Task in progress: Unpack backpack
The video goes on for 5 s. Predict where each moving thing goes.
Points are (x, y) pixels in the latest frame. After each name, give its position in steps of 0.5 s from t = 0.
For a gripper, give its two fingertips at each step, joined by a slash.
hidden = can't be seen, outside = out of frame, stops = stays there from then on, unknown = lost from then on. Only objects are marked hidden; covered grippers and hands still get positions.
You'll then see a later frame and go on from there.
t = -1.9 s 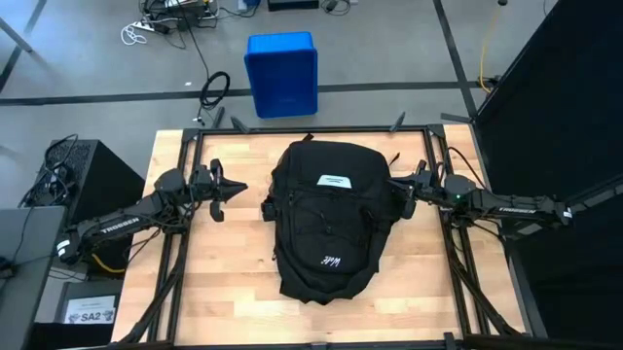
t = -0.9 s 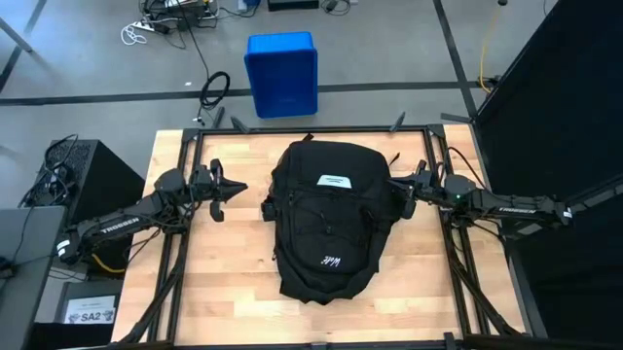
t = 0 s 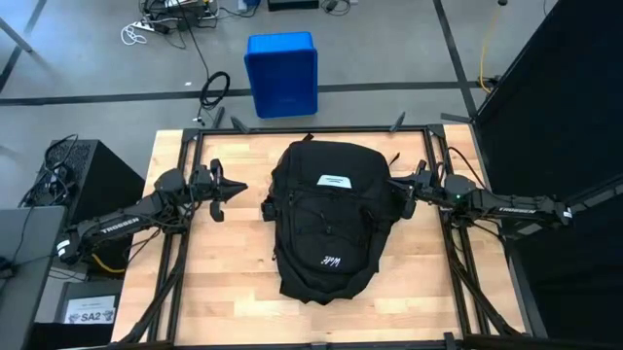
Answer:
robot's right gripper: (386, 180)/(386, 180) (386, 180)/(386, 180) (386, 180)/(386, 180) (387, 177)/(387, 177) (412, 163)/(412, 163) (389, 162)/(389, 162) (347, 167)/(347, 167) (342, 158)/(342, 156) (316, 190)/(317, 187) (291, 236)/(291, 232) (277, 260)/(278, 247)

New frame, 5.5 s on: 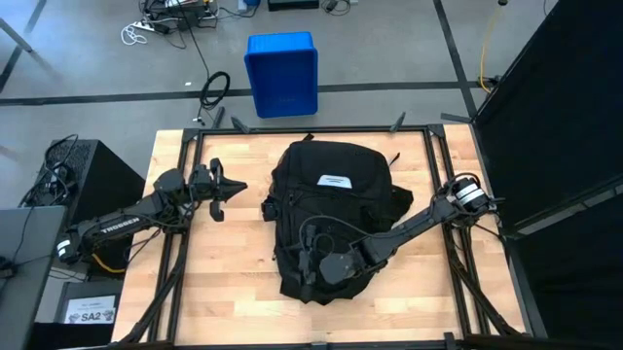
black backpack: (331, 218) (331, 218) (333, 215) (342, 203) (341, 205) (341, 205) (341, 205) (341, 205) (341, 205) (343, 203) (350, 201)
robot's left gripper: (247, 186)/(247, 186) (247, 186)/(247, 186) (247, 186)/(247, 186) (247, 185)/(247, 185) (249, 200)/(249, 200) (256, 204)/(256, 204) (263, 207)/(263, 207) stops
robot's right gripper: (283, 270)/(285, 251) (287, 259)/(289, 245) (308, 248)/(312, 238) (331, 232)/(334, 227) (309, 240)/(311, 234) (288, 239)/(290, 233) (274, 257)/(275, 250) (289, 251)/(290, 244) (298, 275)/(298, 268) (300, 269)/(301, 251) (332, 263)/(332, 262)

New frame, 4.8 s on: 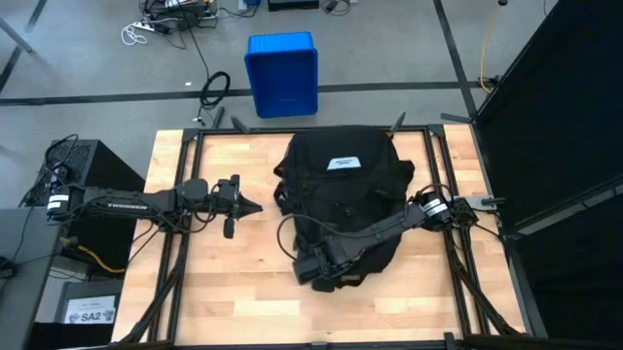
robot's left gripper: (262, 209)/(262, 209) (262, 212)/(262, 212) (274, 214)/(274, 214) (293, 228)/(292, 234) (300, 221)/(299, 237) (304, 230)/(304, 230) (290, 233)/(290, 233) (285, 230)/(285, 230) (271, 219)/(271, 219) (260, 214)/(260, 221) (279, 247)/(276, 262)
robot's right gripper: (321, 260)/(323, 249) (363, 273)/(363, 273) (357, 273)/(358, 270) (353, 273)/(355, 268) (344, 279)/(345, 275) (322, 260)/(323, 256) (318, 243)/(323, 230) (324, 240)/(330, 227) (325, 234)/(326, 234) (320, 233)/(320, 233) (315, 230)/(315, 230)

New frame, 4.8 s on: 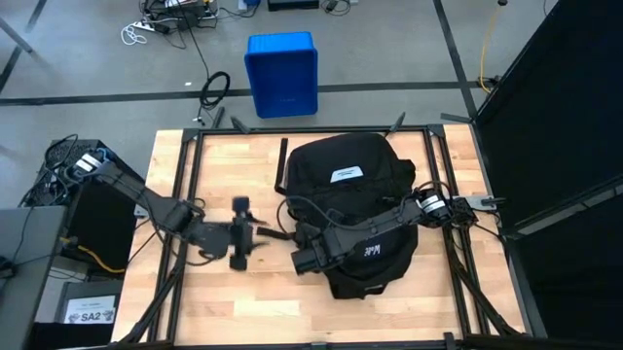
black backpack: (349, 210) (346, 212) (345, 213) (346, 215) (346, 218) (344, 219) (342, 220) stops
robot's left gripper: (270, 228)/(269, 242) (295, 243)/(294, 258) (297, 220)/(298, 233) (293, 213)/(295, 221) (299, 228)/(299, 234) (301, 240)/(301, 247) (301, 242)/(301, 249) (294, 220)/(296, 226) stops
robot's right gripper: (317, 232)/(317, 232) (308, 232)/(308, 232) (308, 237)/(308, 237) (309, 244)/(309, 244) (309, 246)/(309, 246) (306, 244)/(306, 244) (302, 243)/(302, 243) (299, 249)/(299, 249) stops

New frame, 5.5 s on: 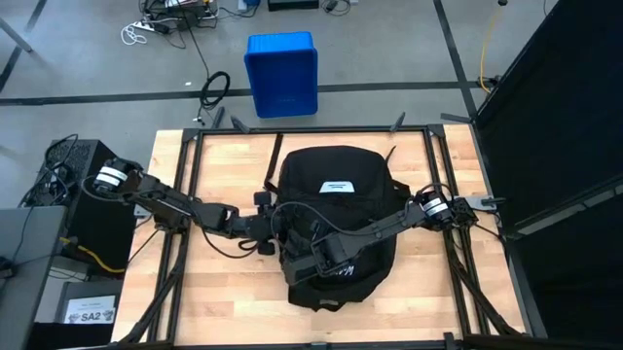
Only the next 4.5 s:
black backpack: (337, 224) (339, 224) (343, 226) (346, 228) (355, 234) (361, 239) (362, 241) (358, 239) (352, 236) (346, 233)
robot's left gripper: (286, 214)/(286, 222) (289, 212)/(290, 221) (296, 209)/(296, 222) (297, 213)/(297, 214) (281, 233)/(281, 233) (287, 249)/(287, 249) (301, 244)/(301, 246) (299, 266)/(299, 267) (303, 247)/(302, 249) (290, 266)/(287, 273)
robot's right gripper: (297, 254)/(297, 254) (296, 254)/(296, 254) (296, 254)/(296, 254) (298, 255)/(298, 255) (323, 269)/(323, 269) (335, 282)/(335, 282) (334, 280)/(334, 280) (329, 272)/(329, 272) (314, 272)/(314, 272) (298, 254)/(298, 254)

